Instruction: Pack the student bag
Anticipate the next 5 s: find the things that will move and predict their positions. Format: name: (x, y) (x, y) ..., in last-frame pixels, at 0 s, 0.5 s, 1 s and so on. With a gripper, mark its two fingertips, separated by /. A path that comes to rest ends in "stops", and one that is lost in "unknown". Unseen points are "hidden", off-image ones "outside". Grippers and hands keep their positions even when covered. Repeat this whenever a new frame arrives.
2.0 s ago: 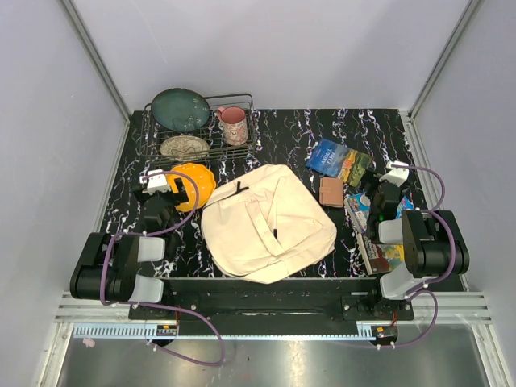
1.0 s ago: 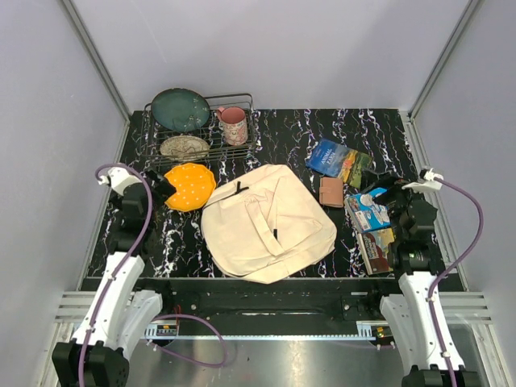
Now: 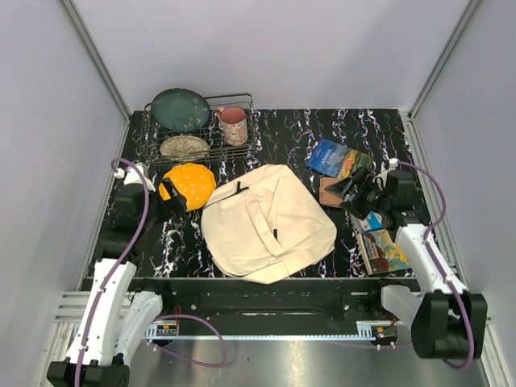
cream fabric backpack: (267, 223) (267, 223) (267, 223) (266, 223) (263, 222) (271, 212) (287, 195) (291, 191) stops
robot's left gripper: (157, 208)/(184, 198) (159, 209)/(186, 199) (158, 210)/(185, 200) (159, 211)/(185, 201) (159, 211)/(186, 201) (162, 210)/(188, 201) (166, 209)/(192, 200) (169, 209)/(194, 201) stops
robot's right gripper: (327, 189)/(340, 204) (331, 200)/(346, 215) (326, 218)/(342, 233) (321, 224)/(337, 239) (320, 227)/(327, 233) (332, 212)/(333, 213) (344, 173)/(349, 174) (334, 201)/(355, 214) (314, 214)/(327, 232) (311, 219)/(314, 223) (316, 197)/(316, 197)

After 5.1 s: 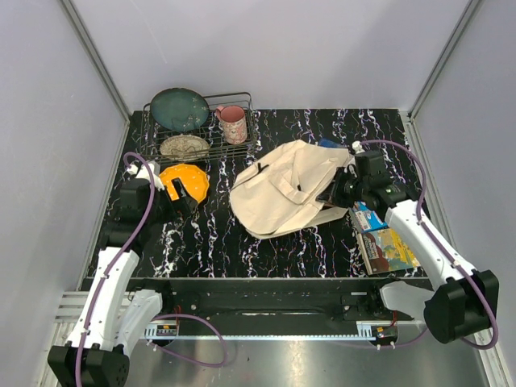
cream fabric backpack: (289, 189) (277, 215) (277, 216) (276, 216) (276, 215) (274, 213) (278, 209) (285, 206) stops
robot's left gripper: (171, 209)/(196, 202) (172, 209)/(197, 202) (173, 208)/(198, 201) (175, 208)/(199, 201) (175, 208)/(200, 201) (175, 208)/(200, 201) (175, 207)/(199, 201) (179, 205)/(203, 200) (211, 205)/(234, 201) (227, 188)/(249, 184) (234, 184)/(254, 181)
robot's right gripper: (318, 199)/(318, 199) (321, 214)/(321, 214) (319, 216)/(344, 217) (312, 226)/(328, 242) (311, 227)/(325, 244) (308, 229)/(319, 242) (317, 201)/(317, 201) (334, 208)/(334, 208) (335, 208)/(335, 208) (333, 205)/(333, 205) (331, 206)/(331, 206)

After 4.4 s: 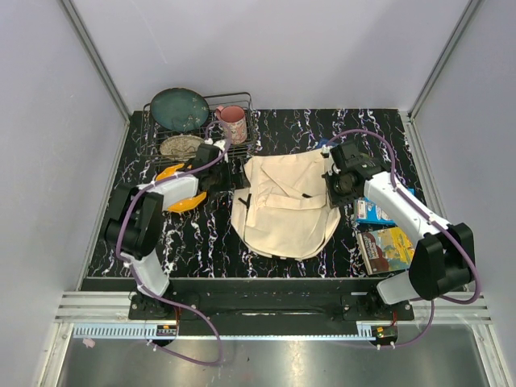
robot's left gripper: (228, 188)/(249, 185) (234, 184)/(255, 181) (244, 186)/(250, 185) (240, 202)/(240, 202) (233, 218)/(233, 218) (232, 219)/(232, 219) (230, 220)/(230, 220) (231, 224)/(231, 224) stops
robot's right gripper: (333, 205)/(333, 205) (331, 206)/(331, 206) (331, 209)/(331, 209) (331, 204)/(331, 204) (317, 175)/(318, 175) (312, 167)/(334, 166) (268, 216)/(284, 217) (247, 223)/(261, 223) (251, 226)/(259, 226) (252, 230)/(256, 230) (258, 230)/(258, 230)

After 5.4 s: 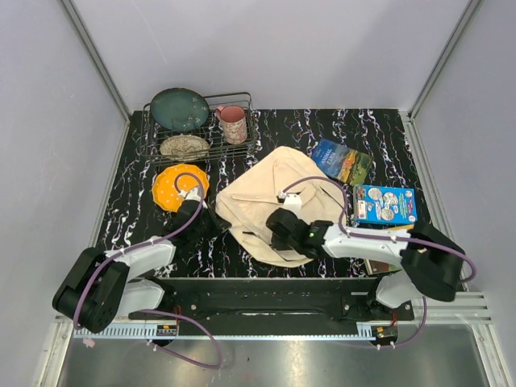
cream fabric backpack: (282, 208) (279, 202) (280, 203) (282, 202) (284, 200) (272, 197) (269, 197) (275, 200) stops
robot's left gripper: (229, 224)/(229, 224) (223, 216)/(227, 214) (221, 231)/(239, 225) (238, 243)/(255, 235) (255, 238)/(255, 238) (236, 223)/(237, 223) (220, 225)/(231, 221) (238, 226)/(257, 237) (256, 221)/(267, 245) (268, 237)/(271, 262) (277, 247)/(277, 248)
robot's right gripper: (274, 239)/(274, 239) (280, 242)/(280, 242) (275, 243)/(275, 243) (271, 239)/(271, 239) (275, 240)/(275, 240) (280, 239)/(280, 239) (281, 240)/(281, 240) (280, 244)/(280, 244) (284, 240)/(284, 240) stops

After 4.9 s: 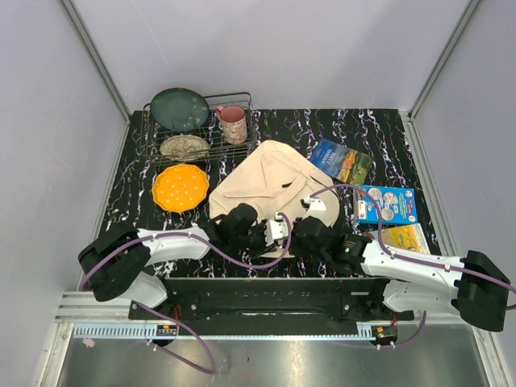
cream fabric backpack: (273, 200) (273, 200) (270, 203) (267, 204) (265, 206) (265, 206) (265, 206) (265, 207) (263, 215) (261, 219) (256, 222)
robot's left gripper: (276, 246)/(277, 250) (273, 243)/(273, 244) (262, 239)/(262, 240) (248, 235)/(248, 235) (240, 228)/(253, 242) (273, 216)/(283, 239) (288, 225)/(296, 245) (293, 234)/(293, 234) (274, 238)/(274, 239) (263, 243)/(263, 243) (253, 234)/(260, 246)
robot's right gripper: (286, 241)/(286, 241) (289, 241)/(289, 241) (292, 236)/(292, 236) (311, 228)/(311, 228) (315, 225)/(315, 225) (309, 229)/(309, 229) (310, 227)/(310, 227) (314, 227)/(314, 227) (321, 226)/(321, 226) (326, 219)/(326, 219) (317, 215)/(317, 215)

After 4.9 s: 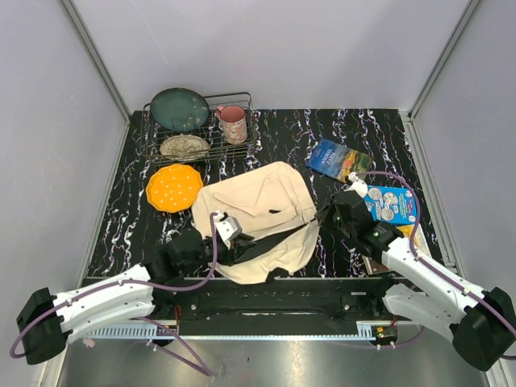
cream fabric backpack: (256, 222) (256, 222) (256, 222) (256, 222) (255, 225) (254, 228) (253, 229) (262, 223) (268, 219) stops
robot's left gripper: (254, 238)/(257, 242) (272, 225)/(281, 243) (304, 231)/(309, 251) (306, 241)/(308, 245) (302, 247)/(302, 247) (291, 246)/(291, 246) (285, 244)/(285, 245) (290, 233)/(297, 248) (286, 215)/(302, 240) (284, 225)/(302, 246) (296, 238)/(311, 262)
robot's right gripper: (318, 214)/(318, 214) (314, 220)/(314, 220) (316, 226)/(316, 226) (317, 227)/(317, 227) (319, 228)/(319, 228) (311, 222)/(311, 222) (309, 220)/(309, 220) (318, 203)/(318, 203) (318, 188)/(330, 190) (330, 194)/(353, 204) (343, 218)/(366, 235)

